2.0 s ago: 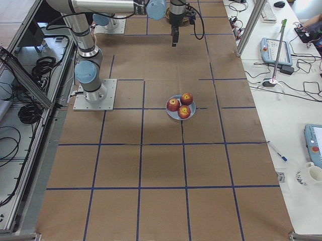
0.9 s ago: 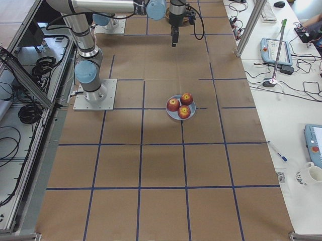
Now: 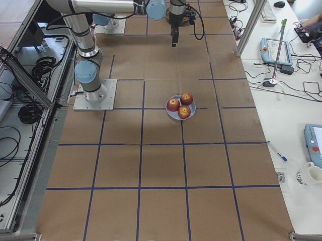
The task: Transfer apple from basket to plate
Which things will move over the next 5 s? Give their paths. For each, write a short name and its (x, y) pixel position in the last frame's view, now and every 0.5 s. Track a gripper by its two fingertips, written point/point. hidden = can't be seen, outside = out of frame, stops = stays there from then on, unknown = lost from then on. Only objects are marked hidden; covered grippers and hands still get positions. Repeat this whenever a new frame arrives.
robot's left gripper: outside outside outside/(164, 1) outside/(173, 3) (183, 1)/(179, 7) (182, 7)/(179, 12) (181, 11)/(178, 16) (180, 14)/(177, 18) (182, 12)/(180, 16) (180, 20)/(180, 24) (174, 36)/(175, 41)

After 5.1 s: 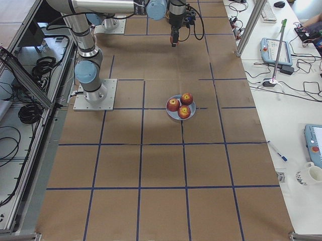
red-yellow apple: (174, 39) (174, 49) (175, 50) (175, 52) (175, 52) (175, 52) (175, 52) (175, 52) (175, 51) (177, 49) (178, 46)
robot's left gripper: (174, 39)/(175, 43) (174, 48)/(175, 53) (174, 50)/(175, 55) (175, 41)/(176, 49) (174, 13)/(174, 20) outside/(165, 3) outside outside stops
robot's right gripper: (173, 36)/(174, 46) (173, 36)/(174, 46) (173, 36)/(174, 46) (173, 36)/(174, 46) (173, 36)/(174, 46) (174, 35)/(175, 45) (178, 32)/(178, 40) (178, 38)/(179, 46) (177, 46)/(177, 54) (175, 50)/(176, 57) (177, 48)/(177, 52)

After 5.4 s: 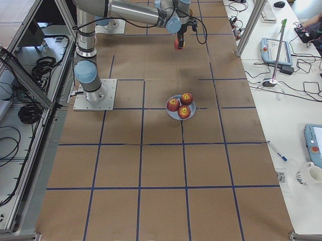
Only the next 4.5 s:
red-yellow apple: (179, 44) (182, 64) (186, 85) (185, 94) (184, 98) stops
robot's right gripper: (179, 45)/(180, 50) (185, 61)/(187, 67) (185, 84)/(188, 91) (185, 94)/(188, 101) (183, 97)/(186, 104) (182, 95)/(187, 105) (185, 87)/(190, 98) (180, 62)/(185, 73) (171, 40)/(174, 50) (168, 35)/(170, 45)

